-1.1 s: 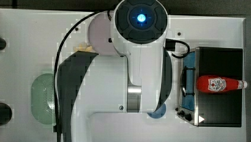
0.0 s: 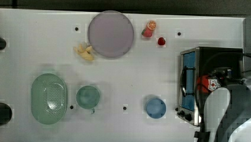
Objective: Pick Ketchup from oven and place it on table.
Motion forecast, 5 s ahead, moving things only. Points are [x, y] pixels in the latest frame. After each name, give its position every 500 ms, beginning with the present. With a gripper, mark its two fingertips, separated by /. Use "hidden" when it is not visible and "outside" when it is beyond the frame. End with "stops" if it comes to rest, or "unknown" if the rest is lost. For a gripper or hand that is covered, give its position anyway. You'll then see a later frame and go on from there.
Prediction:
red ketchup bottle: [219, 84] [219, 83] [218, 83] [217, 82] [214, 80] [213, 80] hidden hidden [138, 61] [137, 66] hidden
gripper: [221, 104]/[217, 79] [234, 101]/[235, 78] [223, 95]/[224, 75] [217, 93]/[218, 79] [223, 96]/[222, 82] [195, 67]/[188, 47] [125, 69]/[114, 58] [139, 79]/[132, 69] [136, 84]/[130, 76] [137, 79]/[127, 65] [141, 56]/[127, 37]

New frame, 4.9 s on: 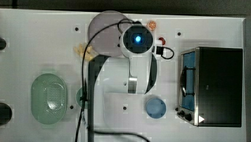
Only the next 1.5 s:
gripper: [139, 58]/[126, 41] [151, 61]/[136, 39] [150, 64]/[134, 40] [149, 70]/[133, 48]

